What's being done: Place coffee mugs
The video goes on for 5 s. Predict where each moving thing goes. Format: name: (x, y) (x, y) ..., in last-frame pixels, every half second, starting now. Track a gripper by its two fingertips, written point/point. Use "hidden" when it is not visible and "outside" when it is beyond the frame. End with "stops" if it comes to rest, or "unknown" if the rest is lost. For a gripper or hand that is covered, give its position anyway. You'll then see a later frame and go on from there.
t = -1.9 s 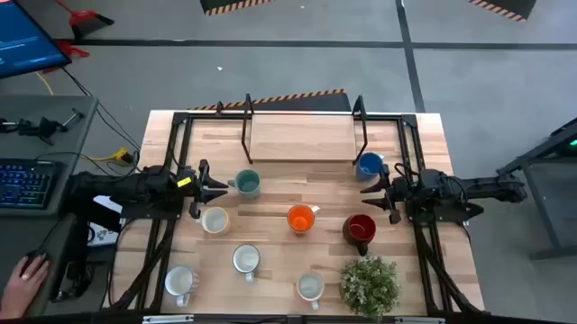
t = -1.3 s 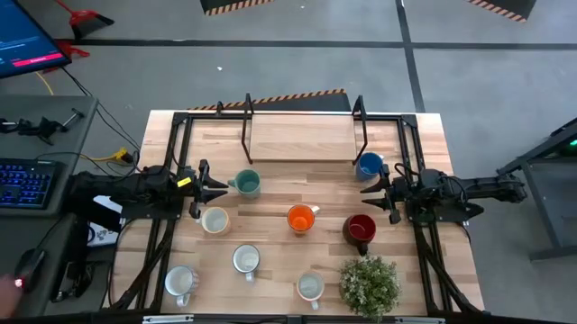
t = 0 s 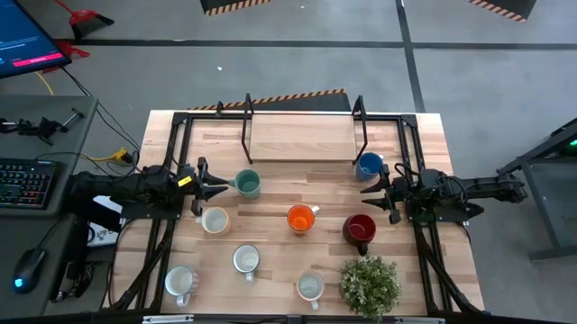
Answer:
robot's left gripper: (228, 184)/(228, 188) (227, 181)/(227, 184) (224, 166)/(224, 168) (224, 166)/(224, 168) (224, 165)/(224, 167) (225, 166)/(225, 168) (223, 165)/(223, 167) (216, 158)/(217, 161) (213, 148)/(214, 153) (205, 142)/(207, 149) (213, 154)/(214, 162)
robot's right gripper: (361, 200)/(360, 193) (361, 200)/(360, 193) (361, 200)/(360, 193) (361, 200)/(360, 193) (362, 200)/(360, 193) (361, 189)/(360, 184) (370, 168)/(369, 164) (375, 164)/(374, 159) (376, 158)/(375, 153) (388, 151)/(389, 143) (379, 168)/(384, 159)

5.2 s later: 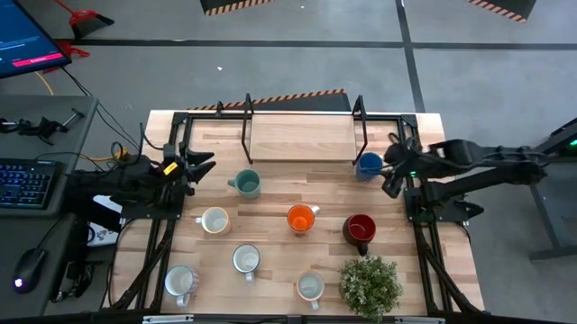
blue mug: (370, 166) (370, 166) (370, 166) (370, 166) (370, 166) (359, 161) (342, 153) (325, 145) (331, 133) (336, 122) (339, 116)
robot's right gripper: (378, 172)/(383, 163) (368, 170)/(375, 162) (359, 172)/(365, 164) (357, 173)/(364, 166) (356, 174)/(363, 168) (360, 173)/(360, 173) (349, 186)/(349, 186) (323, 150)/(323, 150) (314, 114)/(314, 114) (330, 115)/(330, 115) (330, 124)/(330, 124)

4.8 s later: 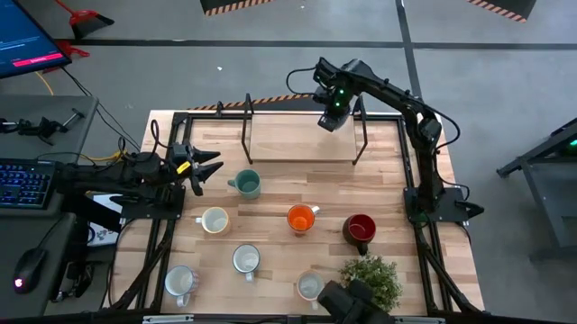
blue mug: (339, 115) (339, 117) (338, 117) (338, 116) (337, 117) (334, 119) (330, 122) (329, 124) stops
robot's right gripper: (331, 122)/(331, 122) (331, 123)/(331, 123) (328, 124)/(328, 124) (325, 121)/(325, 121) (326, 121)/(326, 121) (323, 122)/(323, 122) (318, 127)/(318, 127) (317, 128)/(317, 128) (316, 132)/(316, 132) stops

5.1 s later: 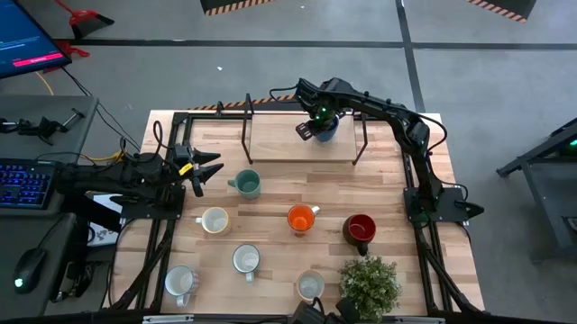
blue mug: (326, 127) (326, 127) (326, 127) (326, 127) (327, 127) (331, 125) (335, 123) (338, 121) (340, 120) stops
robot's right gripper: (313, 135)/(318, 132) (310, 127)/(315, 124) (305, 131)/(310, 129) (303, 132)/(306, 131) (307, 130)/(309, 128) (314, 128)/(316, 126) (320, 126)/(323, 124) (323, 125)/(326, 124) (327, 125)/(330, 123) (329, 123)/(332, 121) (319, 131)/(322, 130)

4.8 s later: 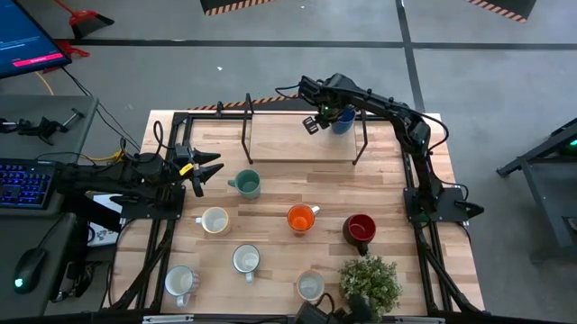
robot's right gripper: (325, 126)/(328, 124) (313, 143)/(315, 141) (322, 169)/(323, 165) (356, 164)/(357, 160) (362, 196)/(363, 192) (365, 213)/(368, 206) (366, 217)/(369, 209) (362, 214)/(365, 206) (362, 214)/(364, 206) (359, 214)/(361, 205) (360, 219)/(361, 210)

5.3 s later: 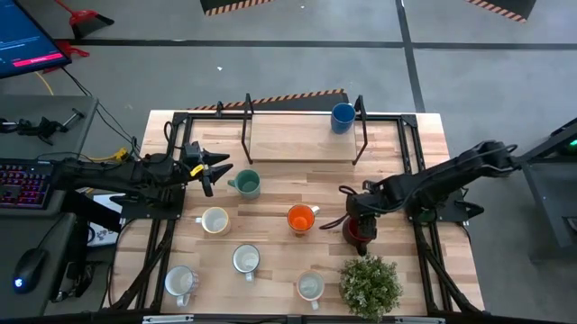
black mug with red interior: (359, 232) (358, 231) (340, 204) (318, 171) (299, 140) (294, 124) (293, 117) (294, 124) (295, 139) (296, 143) (298, 147)
robot's right gripper: (358, 220)/(359, 211) (356, 218)/(357, 216) (351, 200)/(351, 200) (329, 159)/(329, 159) (303, 119)/(303, 119) (304, 106)/(304, 106) (300, 98)/(300, 98) (300, 112)/(300, 112) (300, 128)/(300, 128) (301, 133)/(301, 133) (302, 134)/(302, 134)

